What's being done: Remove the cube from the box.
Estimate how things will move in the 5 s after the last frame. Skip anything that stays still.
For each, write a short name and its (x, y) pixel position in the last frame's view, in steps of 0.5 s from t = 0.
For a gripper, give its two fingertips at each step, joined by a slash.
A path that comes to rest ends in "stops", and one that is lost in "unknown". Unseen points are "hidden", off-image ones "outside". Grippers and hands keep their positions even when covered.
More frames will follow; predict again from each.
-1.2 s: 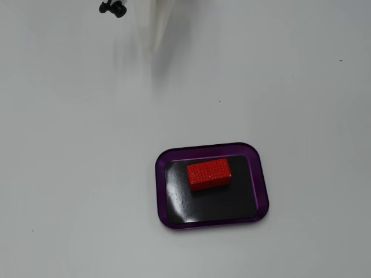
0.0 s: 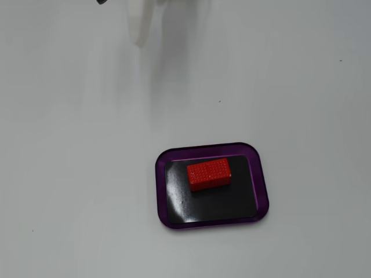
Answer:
red block: (209, 174) (209, 174) (209, 174) (209, 174) (209, 174) (209, 176) (208, 178) (209, 146) (205, 81) (201, 64) (222, 75)
purple tray with black base: (212, 185) (212, 185) (212, 185) (212, 185) (212, 185) (212, 186) (213, 187) (213, 179) stops
white robot gripper: (139, 46)/(161, 5) (186, 107)/(188, 57) (221, 175)/(215, 119) (217, 181)/(213, 135) (214, 187)/(211, 149) (215, 192)/(212, 156) (217, 194)/(214, 166) (217, 161)/(216, 139) (215, 95)/(214, 74) (209, 75)/(208, 58) (231, 84)/(228, 69)

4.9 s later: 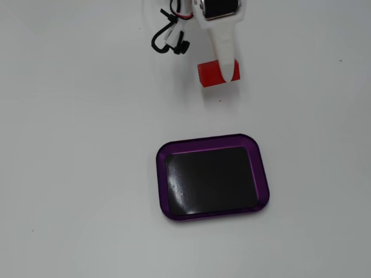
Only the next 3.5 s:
red block: (219, 73) (224, 81) (223, 87) (224, 90) stops
white robot gripper: (228, 82)/(225, 67) (232, 90)/(229, 73) (220, 98)/(217, 72) (200, 90)/(199, 66) (178, 71)/(180, 58) (157, 52)/(162, 50) (166, 52)/(170, 52) (168, 51)/(172, 51)

